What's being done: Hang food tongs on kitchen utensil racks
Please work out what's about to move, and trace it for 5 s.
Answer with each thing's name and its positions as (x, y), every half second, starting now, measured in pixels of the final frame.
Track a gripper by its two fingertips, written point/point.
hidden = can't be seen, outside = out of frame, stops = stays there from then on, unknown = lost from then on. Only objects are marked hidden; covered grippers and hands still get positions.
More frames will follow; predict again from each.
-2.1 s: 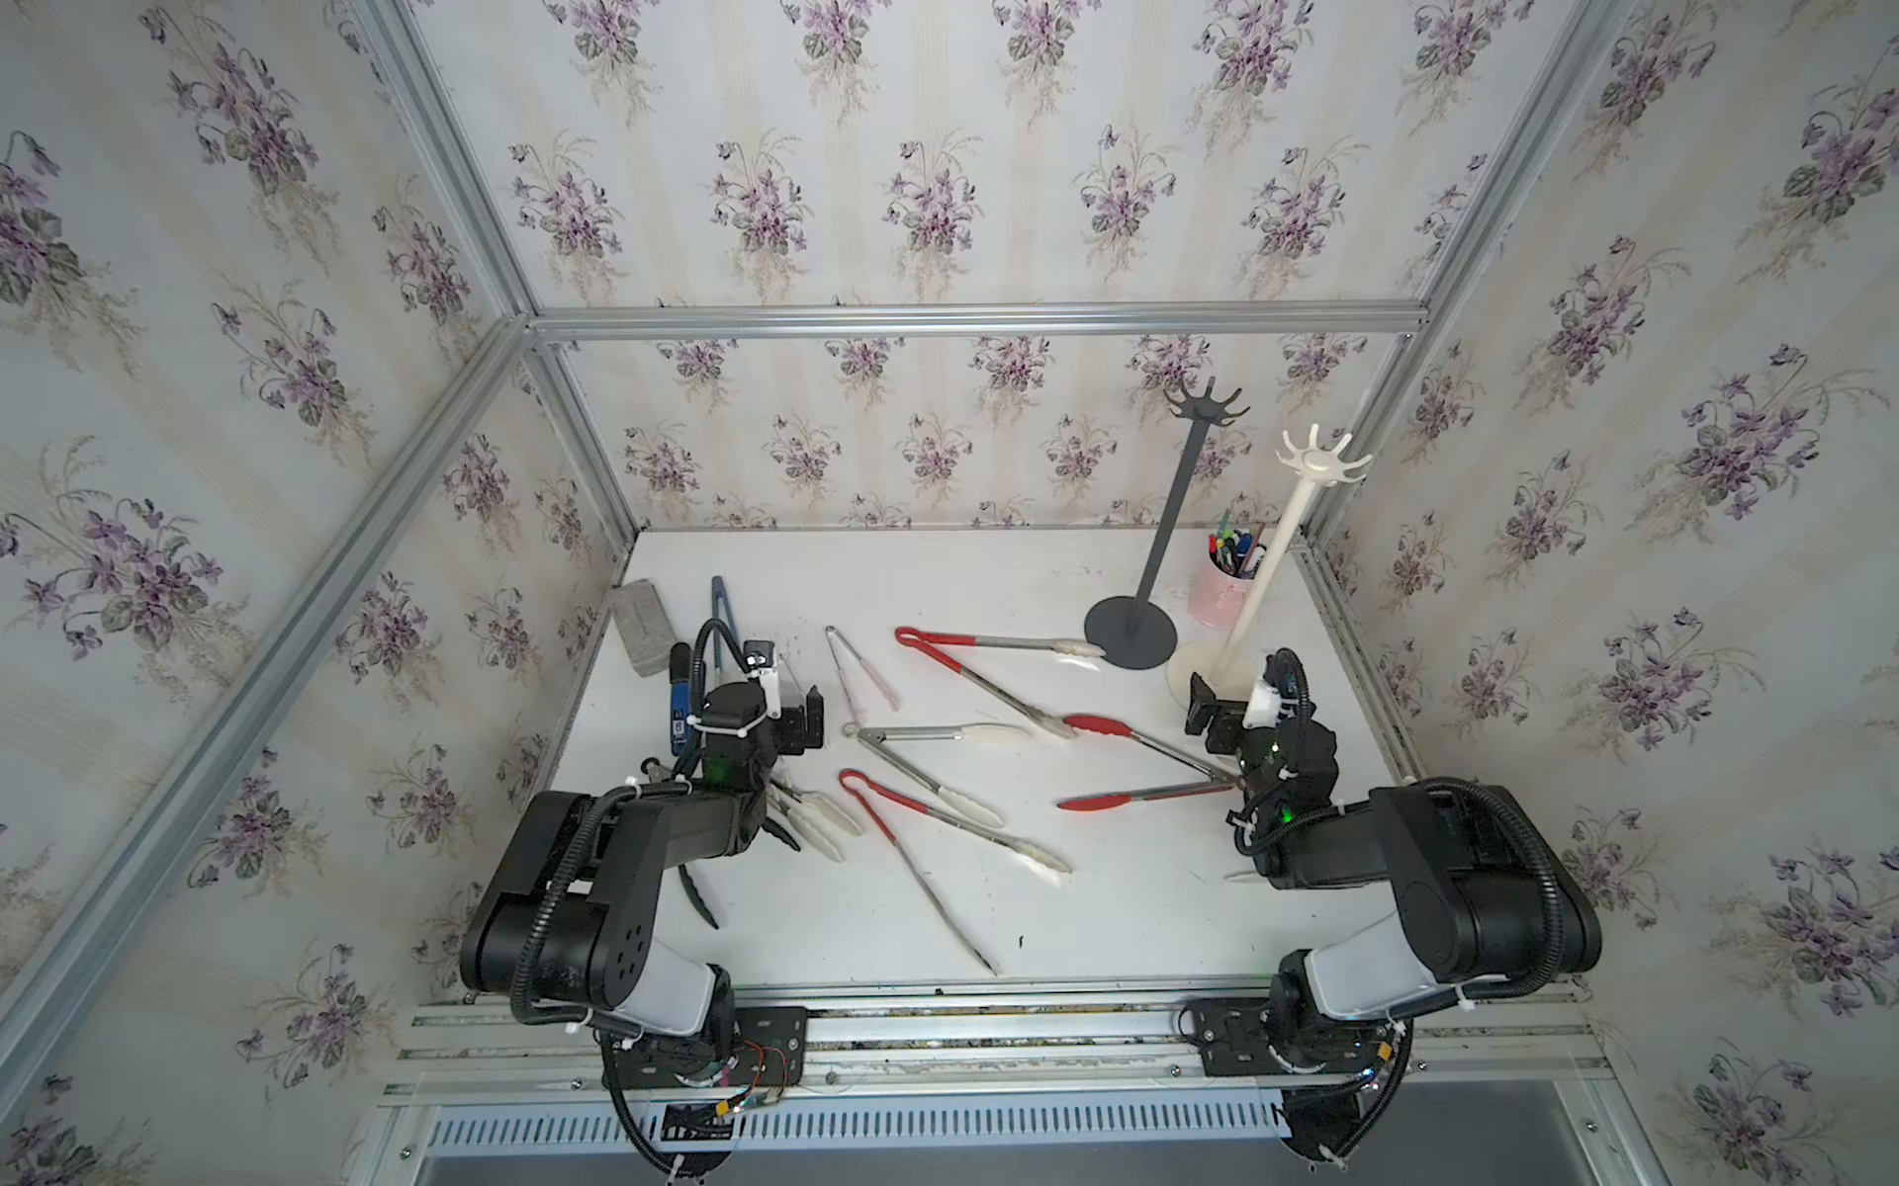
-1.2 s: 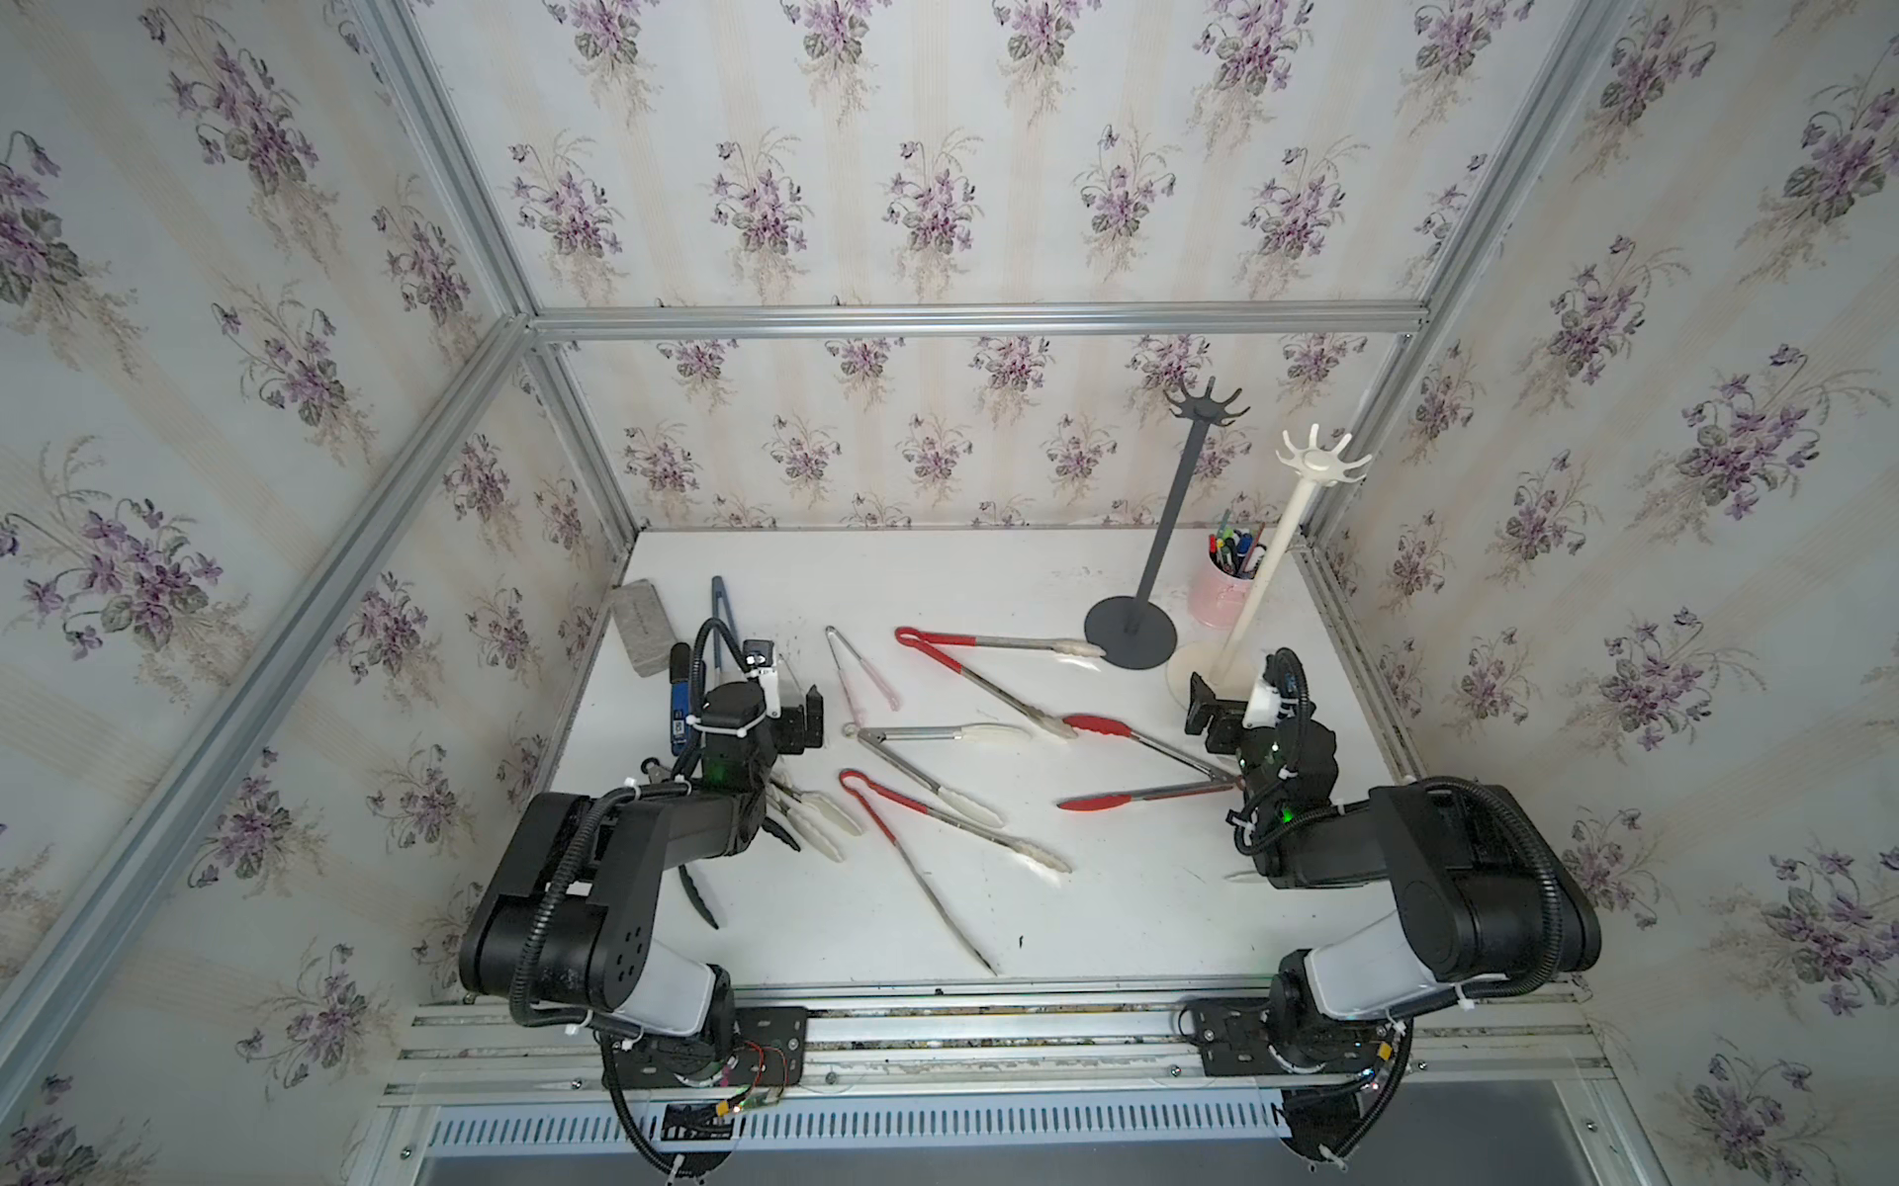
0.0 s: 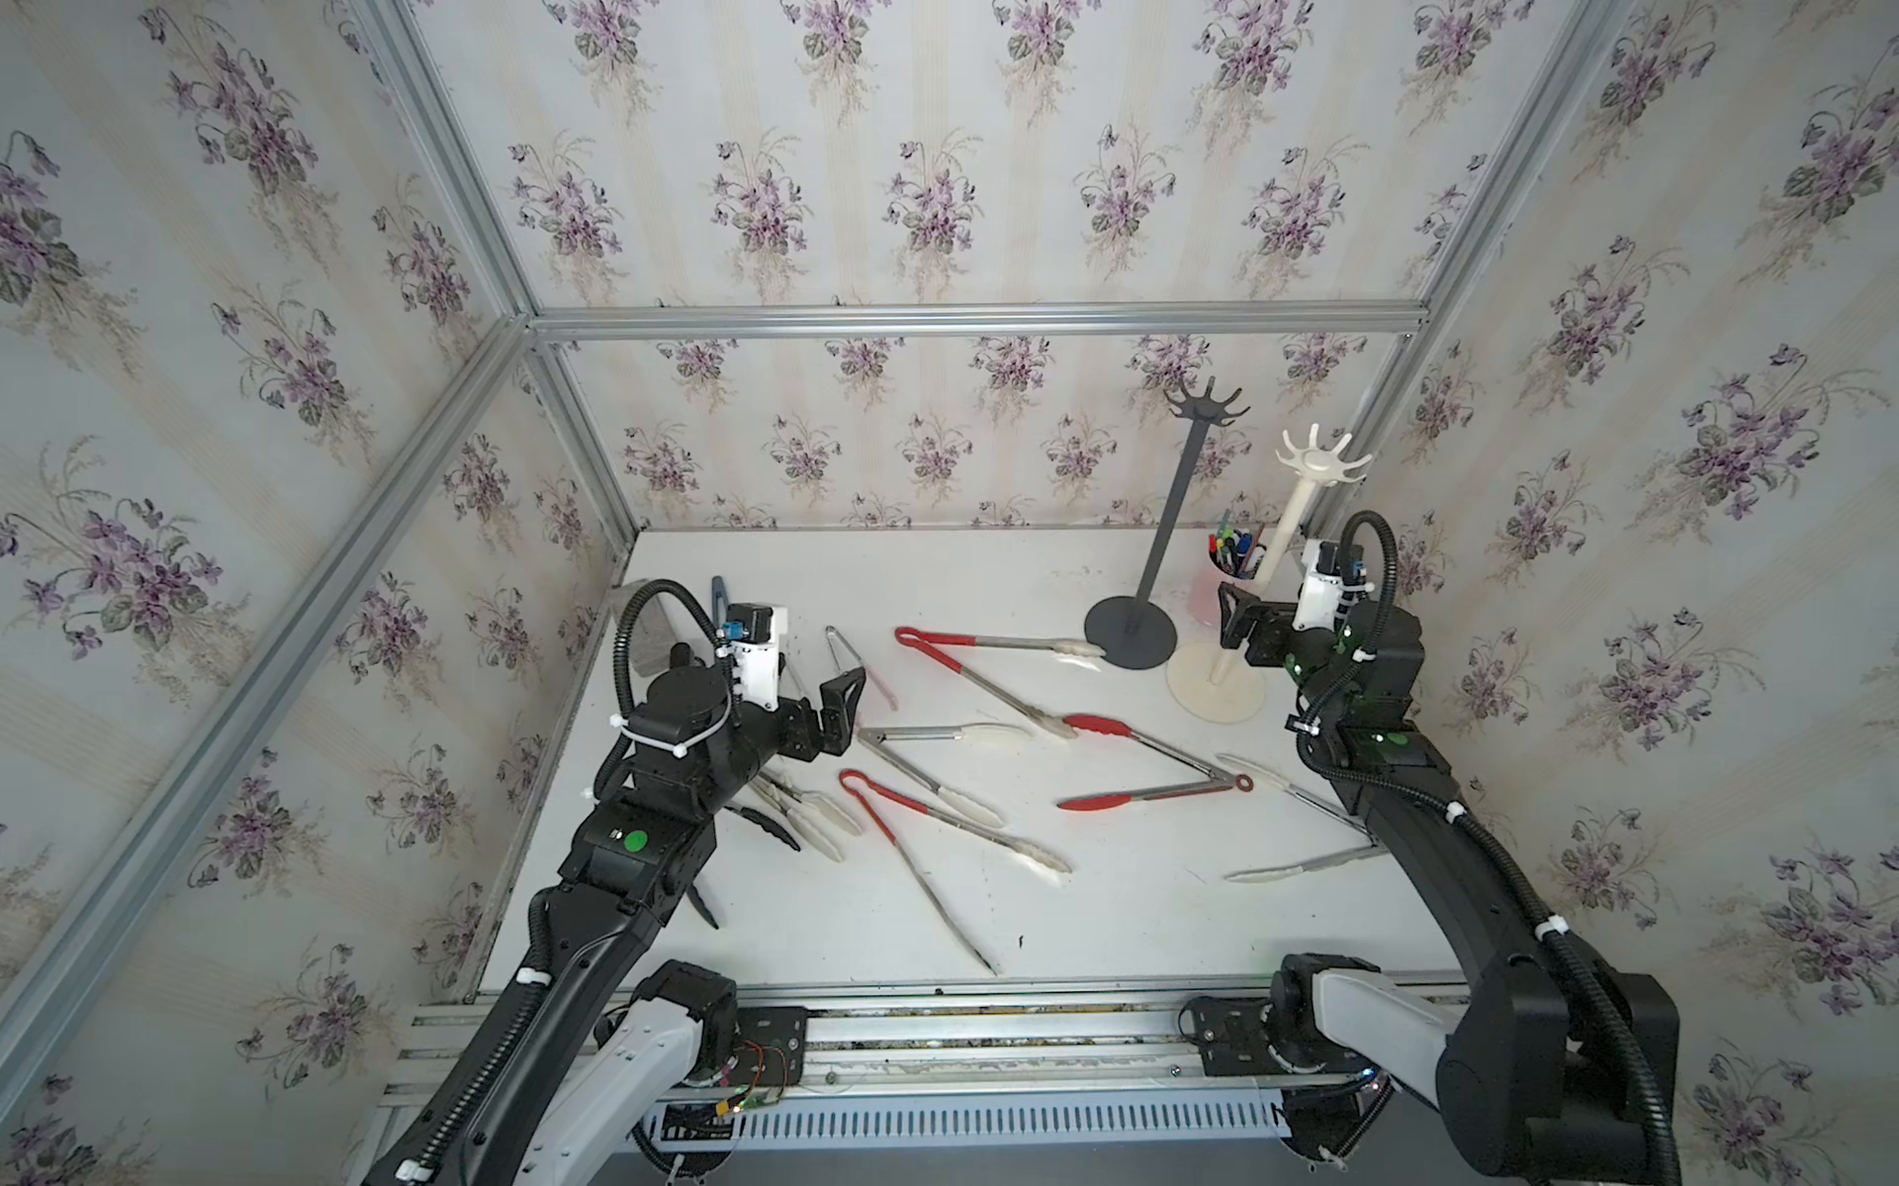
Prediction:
cream utensil rack: (1261, 590) (1261, 590) (1261, 590) (1261, 590) (1261, 588) (1273, 578) (1288, 572) (1296, 572) (1254, 585) (1142, 578) (1011, 554)
robot's right gripper: (1225, 586)/(1297, 590) (1250, 572)/(1307, 576) (1252, 562)/(1297, 565) (1260, 548)/(1292, 550) (1270, 546)/(1279, 546) (1278, 543)/(1289, 543) (1317, 516)/(1329, 516) (1308, 531)/(1320, 529) (1282, 546)/(1293, 543) (1138, 552)/(1147, 546) (994, 508)/(1003, 502)

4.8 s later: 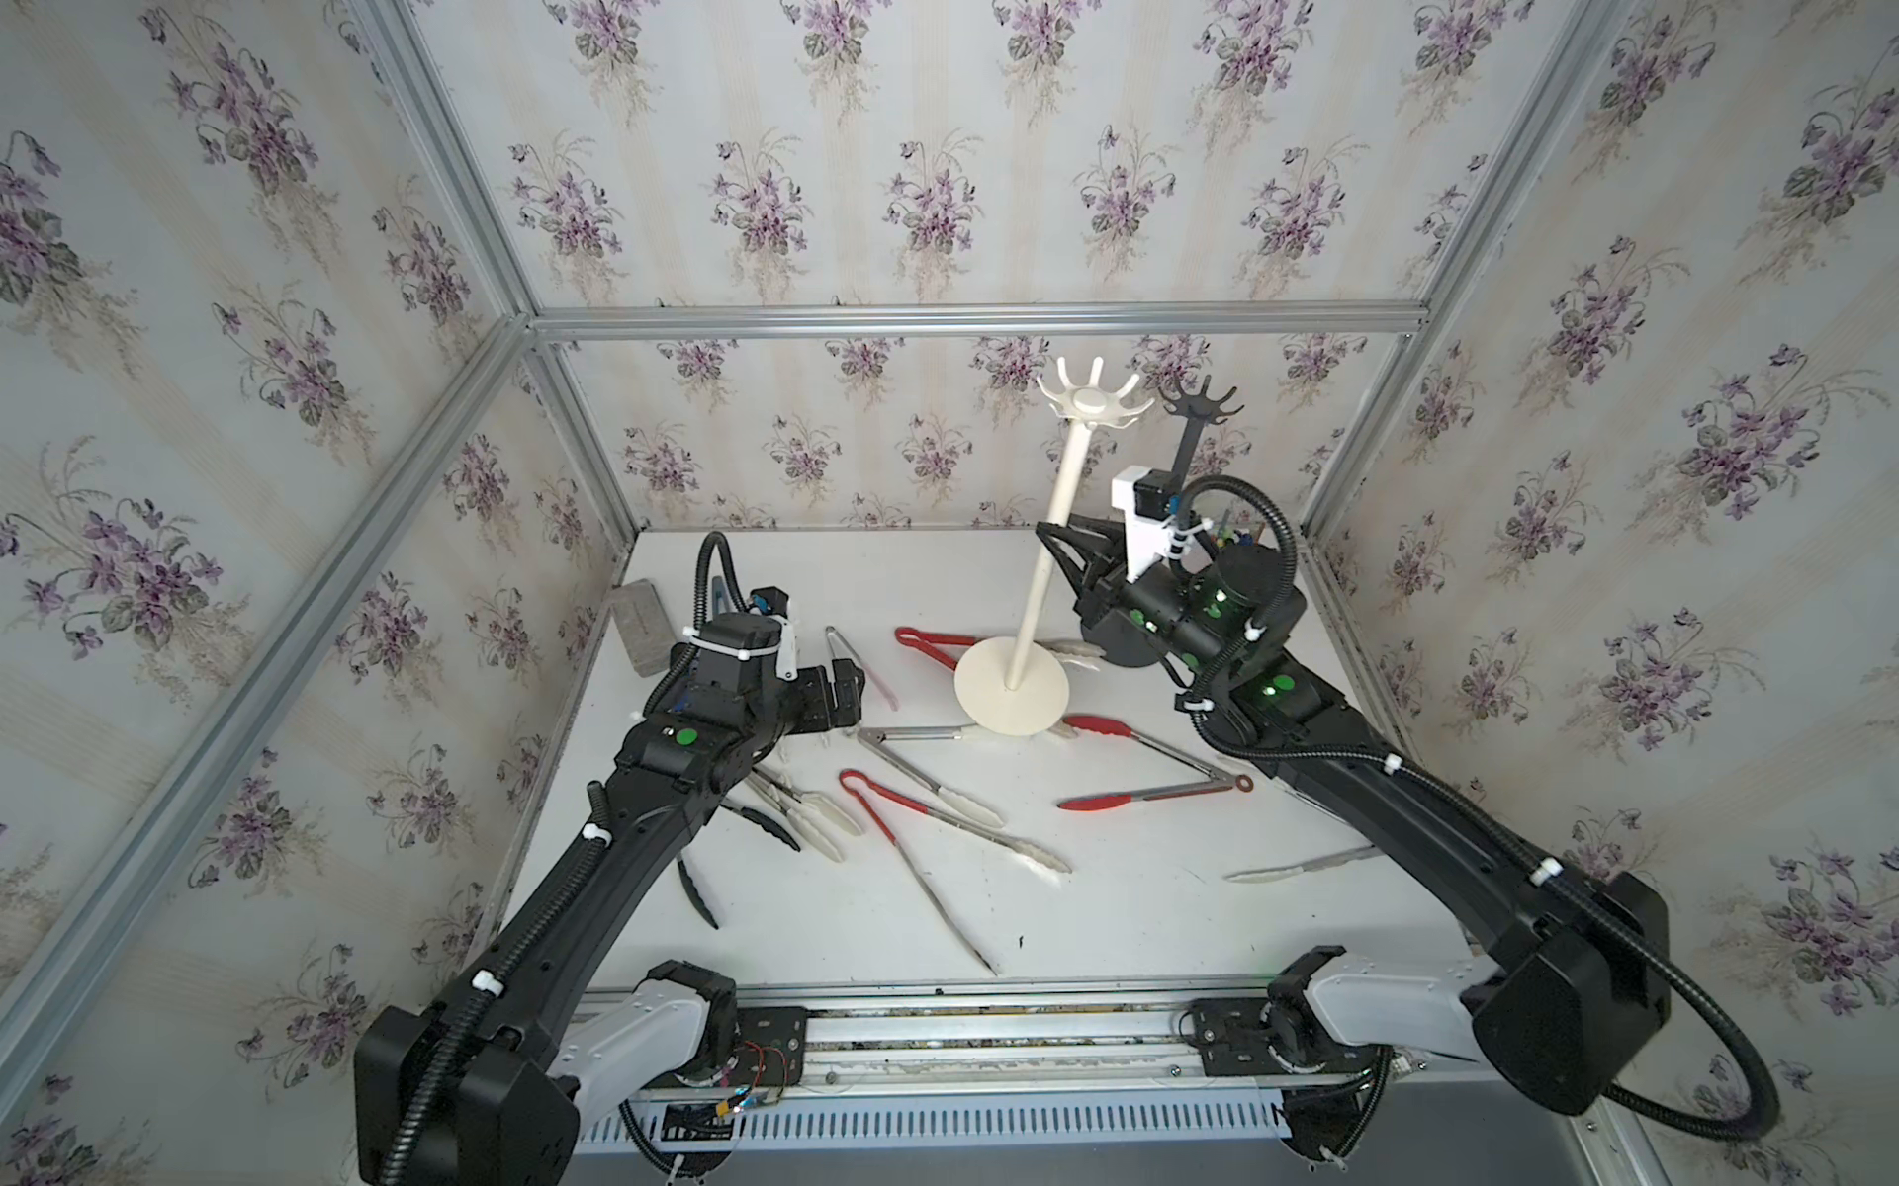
cream utensil rack: (1044, 560) (961, 546) (936, 569) (933, 577) (944, 576) (951, 563) (946, 557) (938, 540) (920, 563) stops
robot's right gripper: (1041, 523)/(1050, 517) (956, 507)/(964, 501) (928, 534)/(935, 529) (931, 528)/(938, 524) (946, 525)/(953, 522) (950, 515)/(957, 512) (945, 510)/(952, 506) (932, 496)/(939, 492) (908, 522)/(915, 518) (912, 537)/(920, 532) (914, 545)/(949, 524)

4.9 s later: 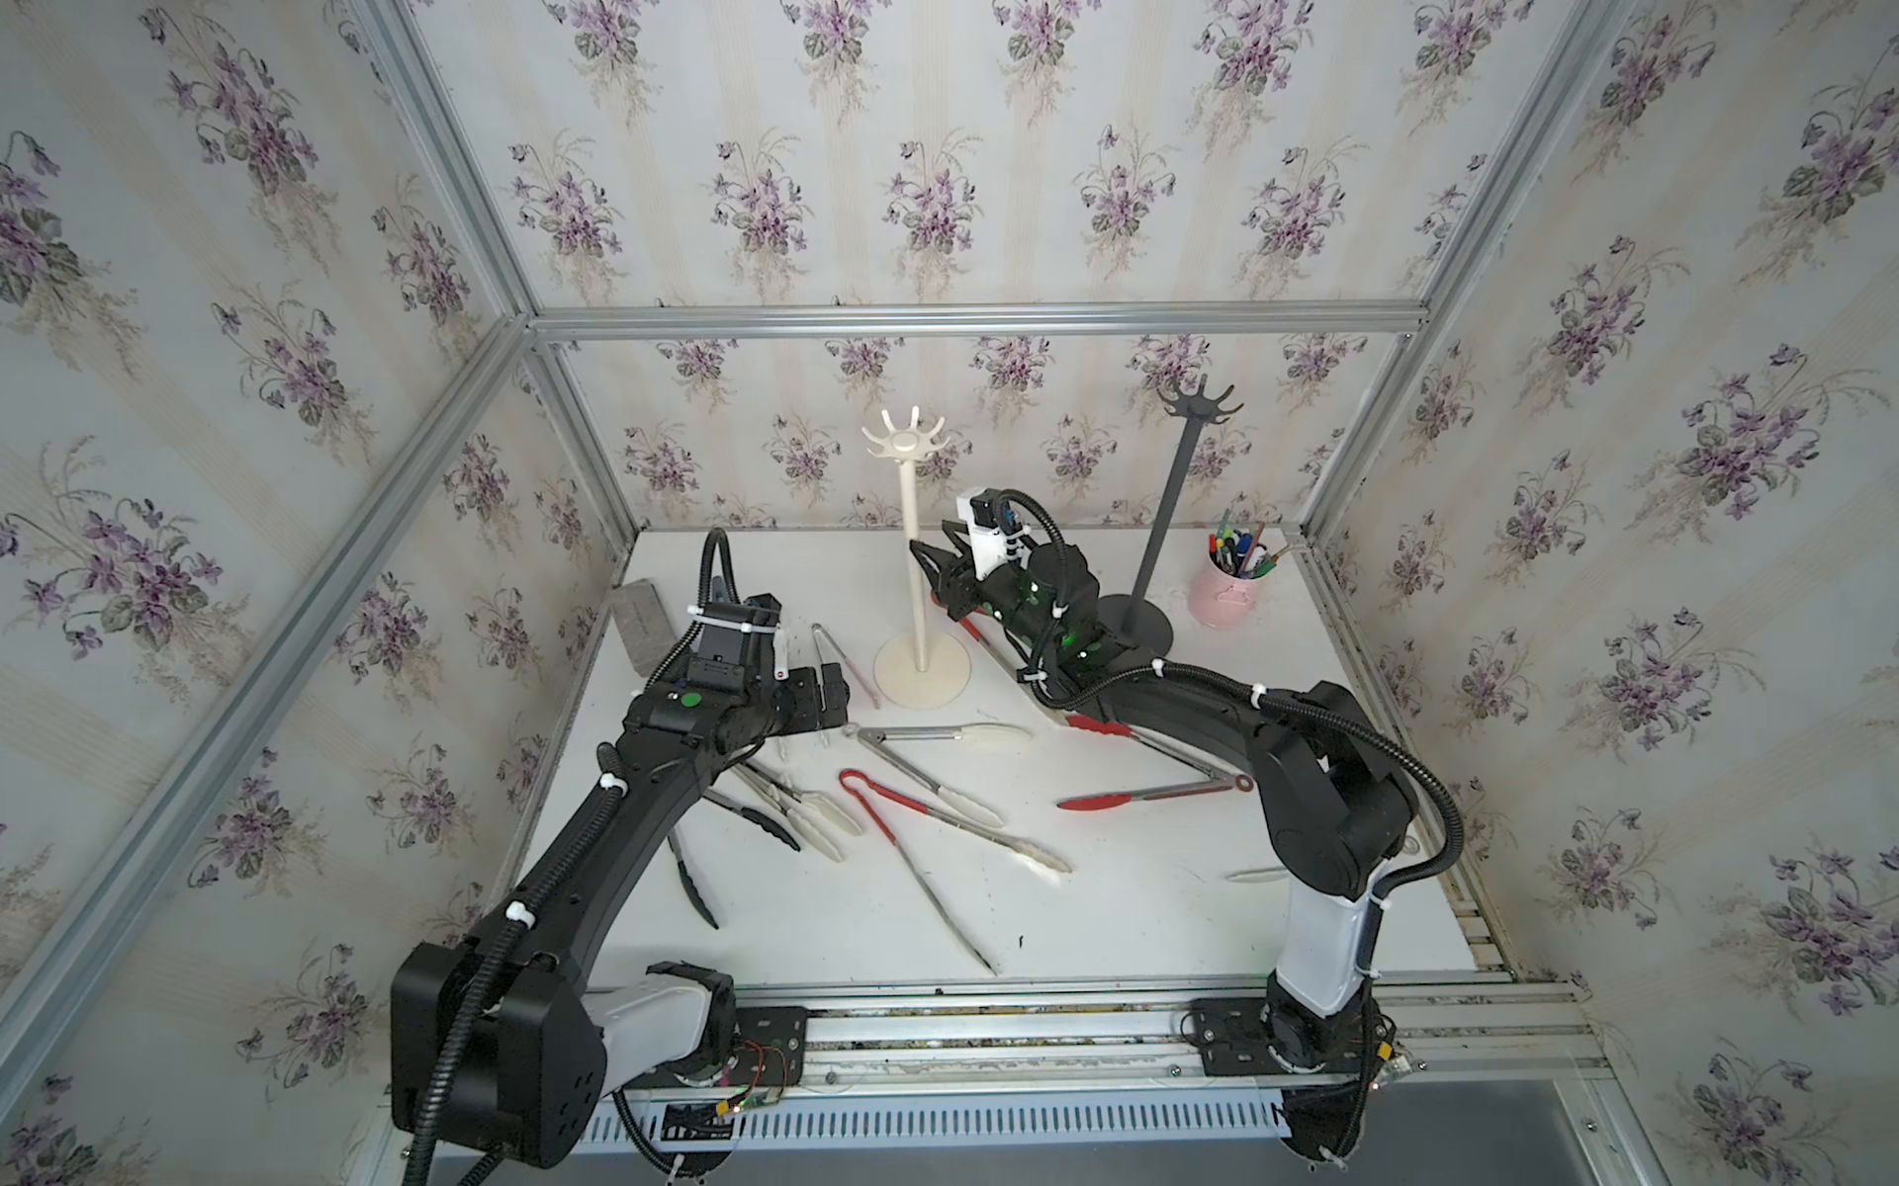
small pink-tipped tongs: (840, 667) (840, 667) (840, 667) (840, 667) (840, 667) (840, 667) (839, 661) (838, 655) (837, 649) (821, 623) (842, 592)
robot's left gripper: (771, 704)/(846, 693) (776, 704)/(850, 689) (782, 704)/(854, 686) (793, 693)/(864, 677) (819, 684)/(874, 673) (821, 688)/(861, 680) (826, 687)/(847, 683) (833, 689)/(838, 688) (820, 666)/(826, 666) (797, 641)/(803, 641) (806, 641)/(813, 642)
robot's right gripper: (914, 542)/(943, 525) (933, 548)/(986, 518) (1003, 591)/(1063, 557) (1048, 667)/(1103, 639) (1051, 707)/(1103, 690) (1050, 715)/(1101, 702) (1050, 718)/(1101, 708) (1047, 718)/(1098, 708) (1068, 672)/(1117, 661) (1080, 640)/(1124, 628) (1074, 632)/(1115, 618)

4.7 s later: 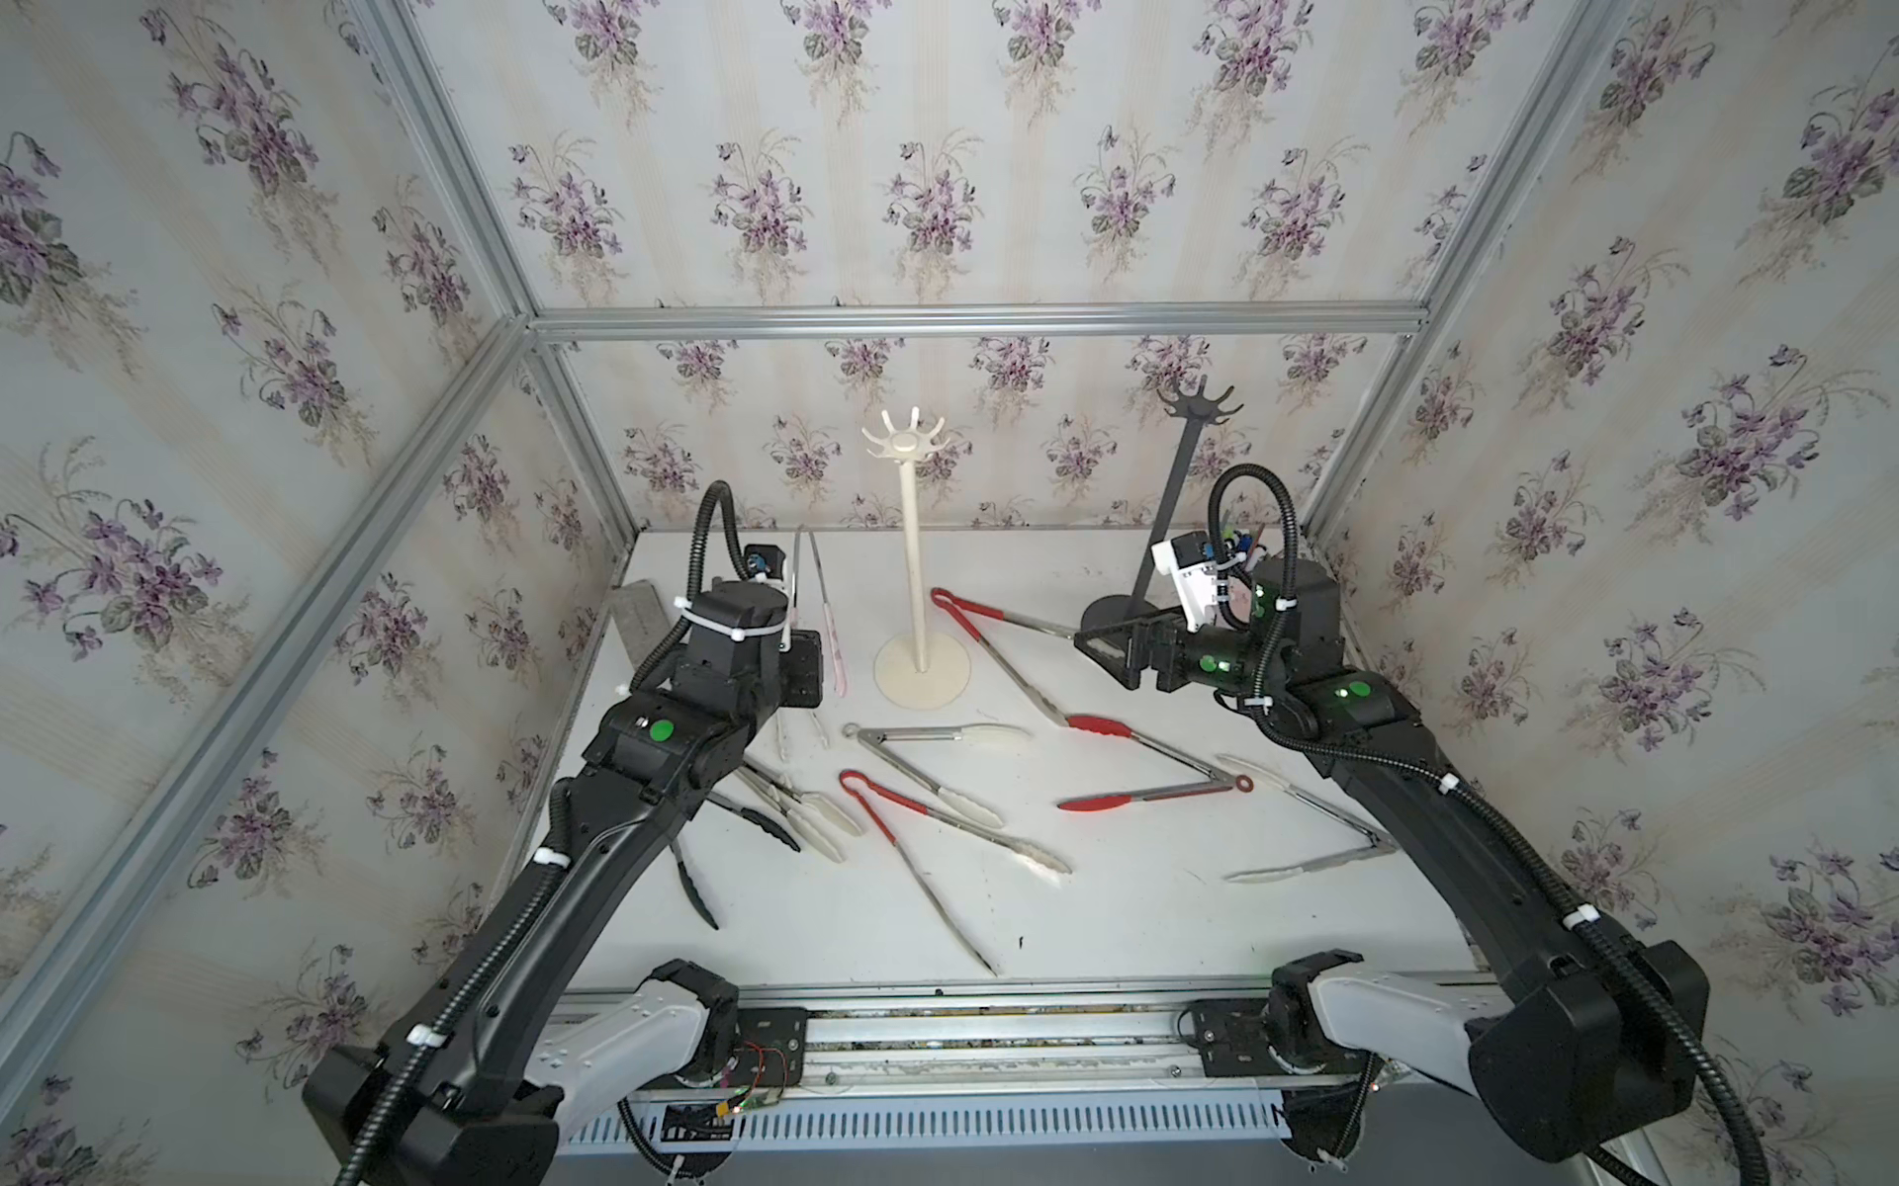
small pink-tipped tongs: (816, 611) (859, 579) (896, 549) (898, 530) stops
robot's left gripper: (790, 638)/(797, 639) (822, 628)/(828, 629) (868, 569)/(874, 571) (863, 554)/(869, 556) (860, 547)/(866, 549) (865, 561)/(871, 563) (823, 566)/(899, 584) (767, 611)/(856, 613) (731, 684)/(815, 669) (738, 722)/(810, 709) (753, 733)/(797, 725)

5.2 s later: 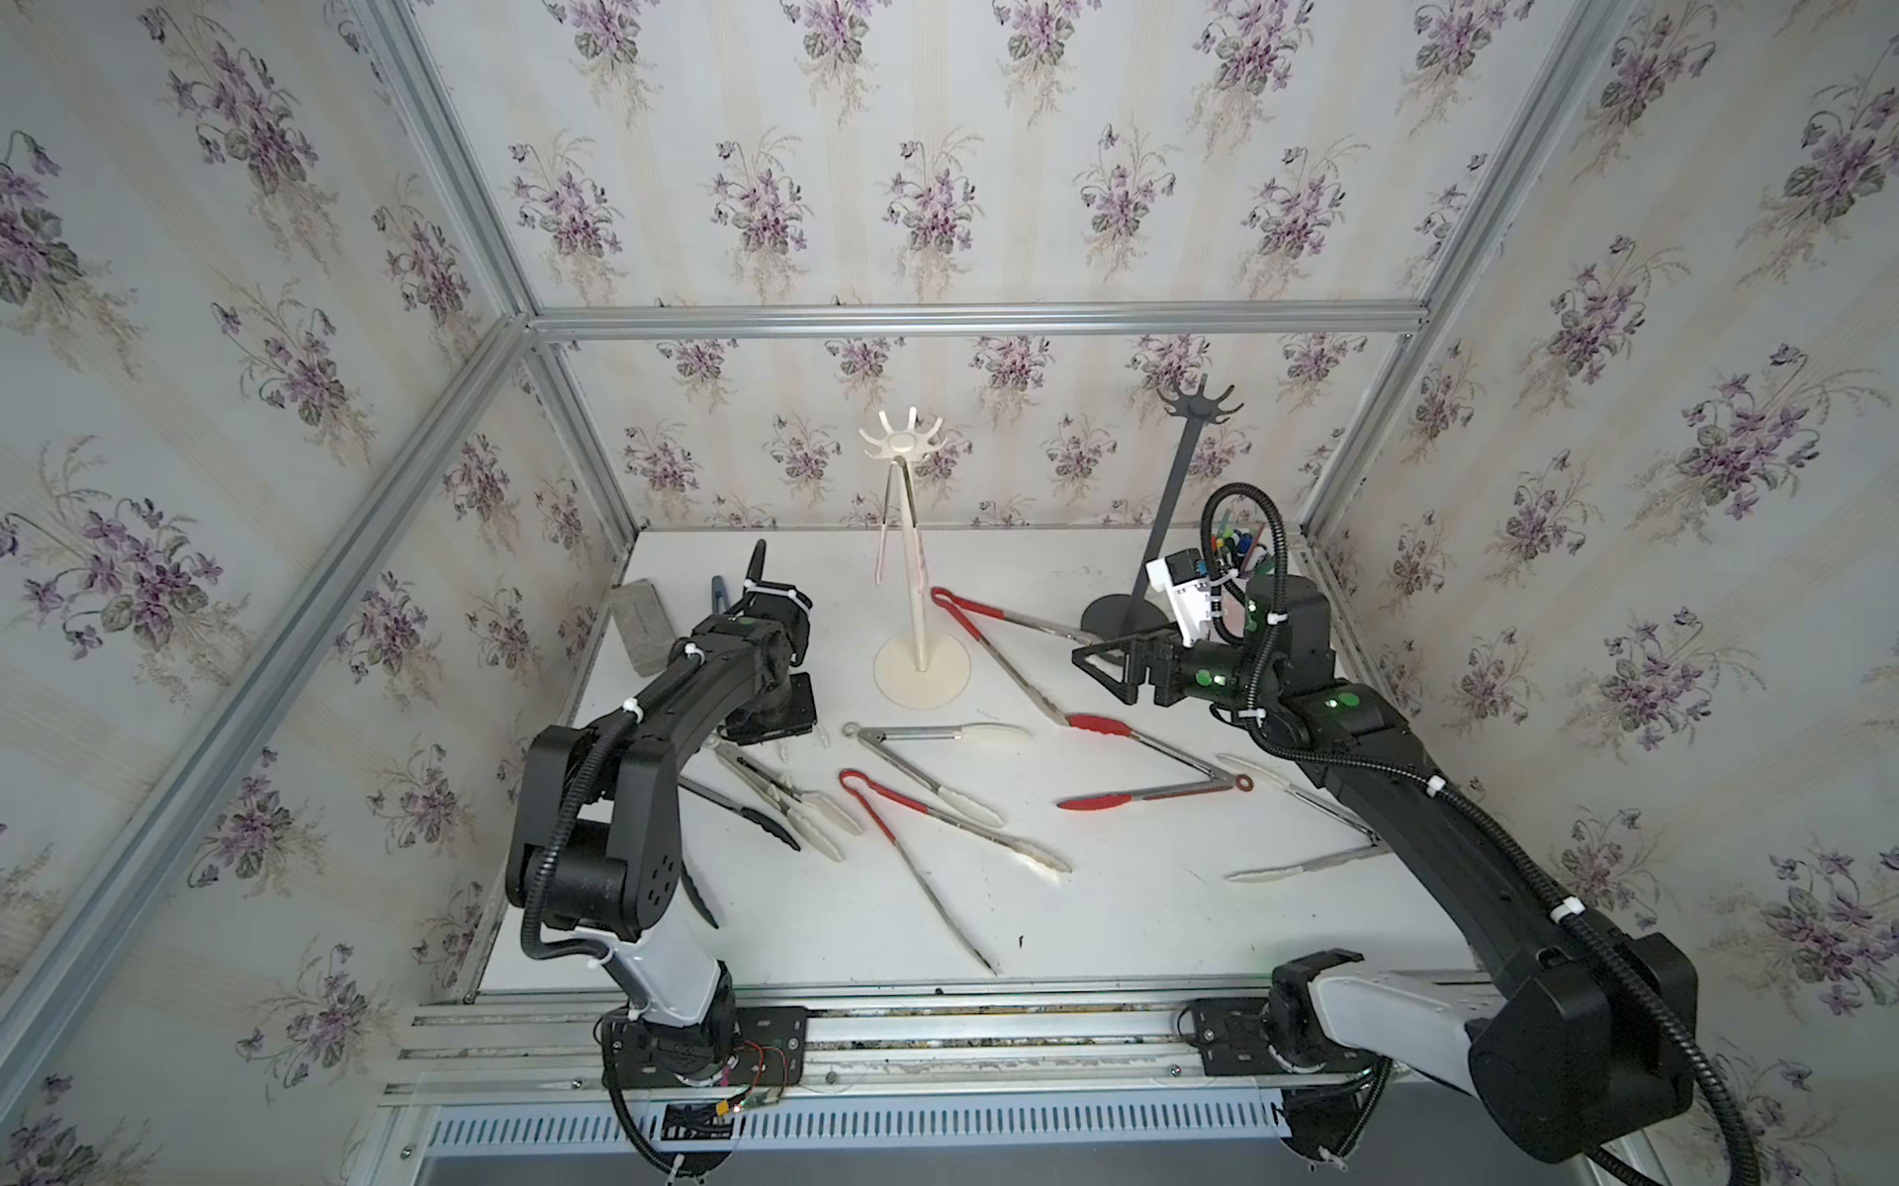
small steel tongs with white patterned tips: (792, 703) (792, 703) (795, 703) (792, 685) (786, 635) (783, 602) (799, 592) (815, 583) (833, 572) (854, 557) (852, 543)
robot's left gripper: (759, 736)/(793, 729) (767, 737)/(787, 733) (779, 732)/(783, 732) (777, 717)/(782, 716) (772, 670)/(777, 670) (767, 637)/(773, 637) (774, 610)/(780, 611) (797, 607)/(803, 609) (819, 600)/(825, 603) (840, 581)/(845, 585) (836, 570)/(840, 573)

